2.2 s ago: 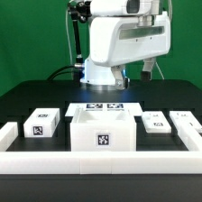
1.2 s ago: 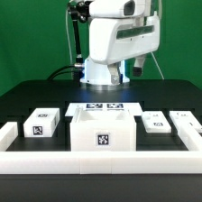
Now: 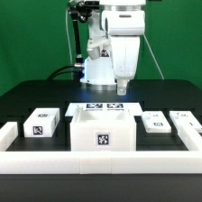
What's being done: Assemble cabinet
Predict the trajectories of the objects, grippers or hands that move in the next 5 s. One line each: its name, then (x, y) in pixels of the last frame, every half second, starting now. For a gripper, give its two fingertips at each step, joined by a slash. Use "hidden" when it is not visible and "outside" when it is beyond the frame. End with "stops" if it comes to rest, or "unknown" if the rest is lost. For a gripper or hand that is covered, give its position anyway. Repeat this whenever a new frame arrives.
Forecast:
white cabinet body: (103, 130) (103, 130) (103, 130) (102, 129) (102, 128) (103, 131) (115, 135) (139, 137) (152, 138) (159, 138) (159, 138)
gripper: (121, 93)/(118, 83) (115, 110)/(113, 98) (116, 120)/(115, 108) (115, 121)/(114, 112) (114, 117)/(114, 116) (114, 117)/(114, 116) (126, 123)/(126, 123) (152, 125)/(152, 124) (159, 127)/(158, 126) (166, 126)/(165, 126) (166, 132)/(163, 122)

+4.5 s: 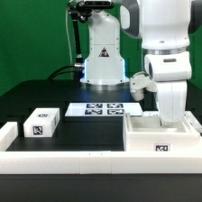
white cabinet door: (186, 122) (186, 122) (186, 122) (186, 122) (186, 122) (186, 122) (186, 122) (186, 122) (186, 121) (187, 121) (180, 110)
gripper: (166, 126)/(165, 126) (166, 132)/(163, 122) (166, 134)/(162, 120) (165, 122)/(161, 110) (180, 96)/(176, 88) (183, 99)/(179, 90) (186, 113)/(182, 103) (185, 121)/(181, 111) (183, 117)/(182, 114) (183, 116)/(183, 115) (181, 108)/(180, 107)

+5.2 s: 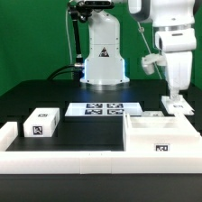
white cabinet body: (159, 138) (159, 138) (159, 138) (159, 138) (158, 138) (157, 137) (156, 137) stops
white cabinet door: (177, 105) (163, 104) (164, 107) (165, 109) (165, 110) (167, 116) (166, 120) (166, 123) stops
gripper: (174, 98)/(173, 98) (160, 96)/(160, 96) (161, 99)/(161, 98) (161, 100)/(161, 99) (161, 103)/(161, 103) (161, 106)/(161, 105) (161, 112)/(160, 111) (161, 116)/(161, 115) (161, 118)/(161, 117) (162, 115)/(157, 104) (156, 103)/(152, 93)

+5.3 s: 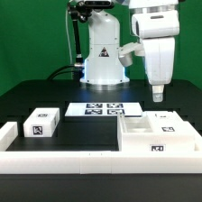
white cabinet door: (156, 122) (156, 122) (156, 122) (156, 122) (156, 122) (156, 122) (156, 122) (157, 122) (144, 114) (133, 109) (127, 108)
gripper: (157, 101)/(153, 91) (156, 103)/(152, 95) (158, 104)/(156, 96) (158, 105)/(156, 96) (159, 112)/(157, 103) (157, 121)/(156, 111) (156, 119)/(156, 114) (156, 117)/(156, 116) (148, 110)/(148, 109) (135, 102)/(135, 101) (135, 102)/(135, 101)

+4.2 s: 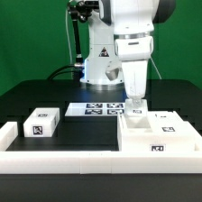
white cabinet door: (136, 109) (130, 108) (124, 107) (123, 106) (124, 103) (125, 101) (128, 102) (130, 104) (132, 105) stops
gripper: (140, 106)/(140, 105) (135, 102)/(135, 101) (132, 100)/(132, 99) (113, 104)/(113, 103) (123, 93)/(123, 92) (125, 95)/(125, 94) (130, 96)/(129, 95) (131, 98)/(131, 97) (131, 99)/(131, 99) stops

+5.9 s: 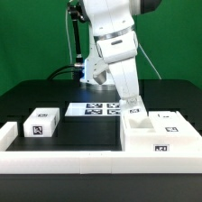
white cabinet door: (134, 109) (135, 108) (136, 108) (137, 107) (133, 106) (130, 105) (133, 102) (135, 102) (138, 106) (139, 109) (139, 111)
gripper: (132, 104)/(132, 103) (130, 100)/(130, 99) (134, 99)/(133, 98) (135, 102)/(135, 101) (135, 103)/(135, 102) (127, 100)/(127, 99) (130, 96)/(130, 95) (133, 96)/(133, 95) (135, 99)/(135, 98) (136, 104)/(135, 103) (137, 107)/(137, 106)

